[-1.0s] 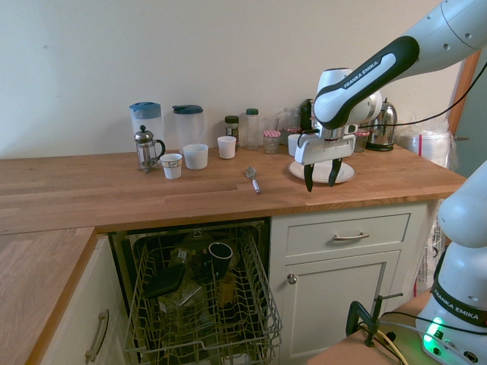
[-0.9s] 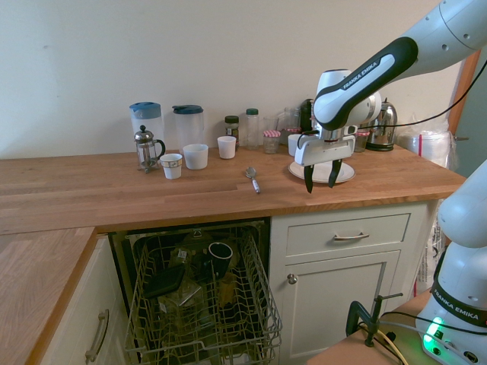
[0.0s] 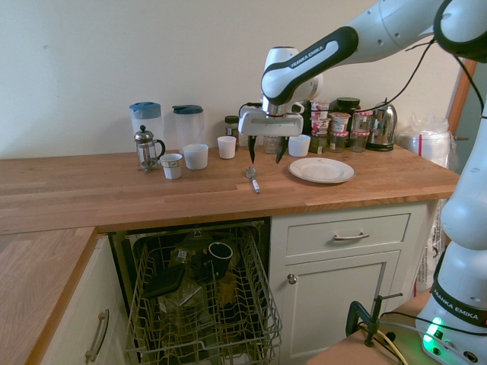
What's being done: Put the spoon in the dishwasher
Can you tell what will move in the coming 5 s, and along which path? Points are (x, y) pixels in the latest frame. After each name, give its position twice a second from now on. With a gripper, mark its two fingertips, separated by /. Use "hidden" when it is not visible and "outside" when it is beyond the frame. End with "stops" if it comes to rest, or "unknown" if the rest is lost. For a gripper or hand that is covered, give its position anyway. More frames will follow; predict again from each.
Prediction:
metal spoon with white handle: (253, 179) (253, 179) (253, 179) (253, 179) (253, 179) (254, 180) (253, 180) (249, 177) (245, 177) (242, 198) (242, 229)
robot gripper: (253, 163)/(277, 163) (241, 172)/(265, 172) (244, 178)/(268, 178) (245, 180)/(268, 180) (245, 182)/(266, 182) (247, 182)/(260, 182) (250, 181)/(256, 181) (248, 178)/(252, 178) (244, 178)/(248, 178) (241, 198)/(245, 198) (241, 230)/(246, 230)

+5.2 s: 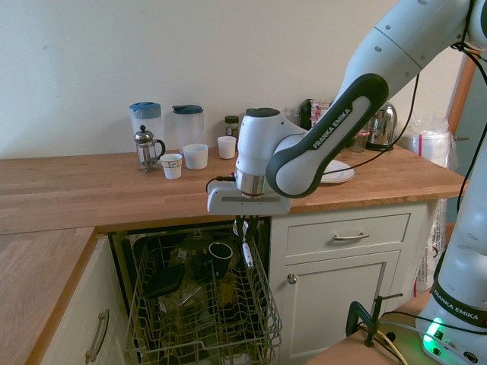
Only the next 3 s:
metal spoon with white handle: (243, 243) (245, 273) (238, 289) (235, 296) (233, 302) (230, 316) (228, 331)
robot gripper: (241, 244)/(247, 244) (241, 274)/(248, 273) (235, 291)/(241, 290) (232, 298)/(238, 297) (230, 304)/(236, 303) (222, 296)/(240, 295) (213, 287)/(246, 285)

